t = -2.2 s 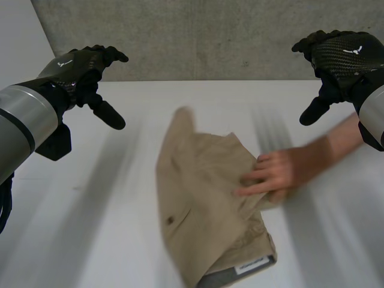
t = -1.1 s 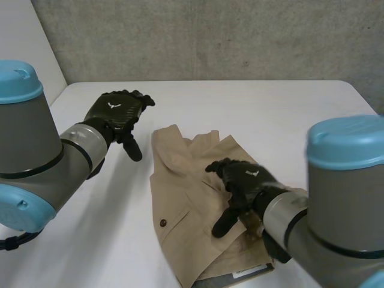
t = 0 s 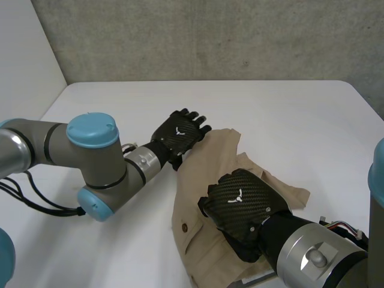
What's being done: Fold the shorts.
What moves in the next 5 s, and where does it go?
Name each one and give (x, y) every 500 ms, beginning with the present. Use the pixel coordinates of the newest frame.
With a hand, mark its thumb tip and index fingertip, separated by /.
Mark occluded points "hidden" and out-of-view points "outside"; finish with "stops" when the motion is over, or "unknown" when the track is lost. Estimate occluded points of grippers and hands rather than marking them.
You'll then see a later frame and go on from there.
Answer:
khaki shorts: (224, 207) (222, 175) (192, 47) (183, 156) (180, 164) (181, 166) (182, 166) (181, 166) (178, 170) (173, 180) (169, 188)
left black robot hand: (184, 166)/(210, 128) (181, 117)/(191, 98) (131, 51)/(136, 29) (148, 197)/(159, 176) (123, 188)/(136, 150) (128, 183)/(141, 154) (136, 175)/(149, 148) (138, 168)/(151, 140) (137, 170)/(149, 141) (128, 175)/(134, 155) (121, 177)/(122, 164)
right black robot hand: (223, 230)/(205, 215) (249, 153)/(234, 130) (271, 47)/(262, 25) (253, 180)/(244, 164) (247, 197)/(236, 183) (247, 202)/(235, 189) (247, 202)/(235, 189) (247, 202)/(235, 189) (251, 202)/(240, 188) (263, 200)/(252, 185) (272, 195)/(260, 178)

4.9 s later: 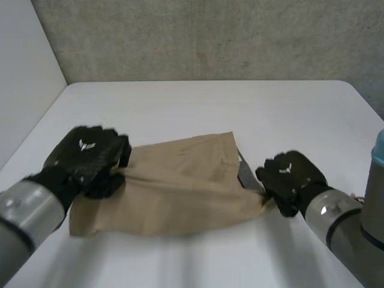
khaki shorts: (168, 188) (172, 188) (182, 45) (186, 95) (190, 146) (191, 178) (188, 183) (183, 173) (191, 140) (208, 119) (199, 131)
left black robot hand: (122, 178)/(123, 166) (117, 172)/(120, 158) (111, 21)/(114, 6) (121, 79)/(123, 65) (131, 136)/(132, 125) (131, 188)/(135, 171) (125, 209)/(131, 183) (124, 176)/(129, 156) (98, 95)/(99, 81) (77, 56)/(74, 40) (98, 119)/(98, 105)
right black robot hand: (273, 198)/(262, 182) (266, 181)/(253, 162) (293, 36)/(286, 17) (287, 102)/(282, 84) (280, 167)/(277, 152) (277, 204)/(274, 191) (275, 202)/(273, 190) (278, 191)/(274, 178) (310, 117)/(306, 97) (333, 55)/(331, 31) (296, 105)/(291, 86)

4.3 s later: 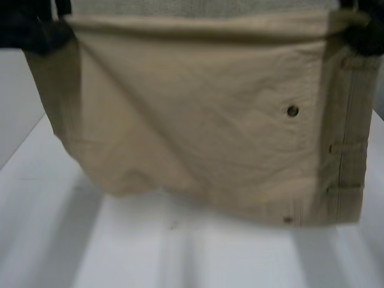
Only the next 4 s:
khaki shorts: (212, 114) (202, 126) (193, 138) (191, 153) (206, 181) (216, 189) (219, 166) stops
left black robot hand: (68, 31)/(65, 14) (90, 94)/(89, 79) (112, 157)/(112, 143) (119, 196)/(122, 183) (121, 200)/(126, 187) (133, 182)/(139, 169) (161, 132)/(166, 119) (161, 120)/(174, 75) (145, 167)/(155, 111)
right black robot hand: (347, 35)/(347, 10) (311, 85)/(307, 64) (274, 135)/(267, 119) (261, 175)/(251, 161) (287, 204)/(272, 189) (296, 202)/(281, 187) (280, 152)/(272, 139) (291, 127)/(285, 80) (294, 193)/(287, 151)

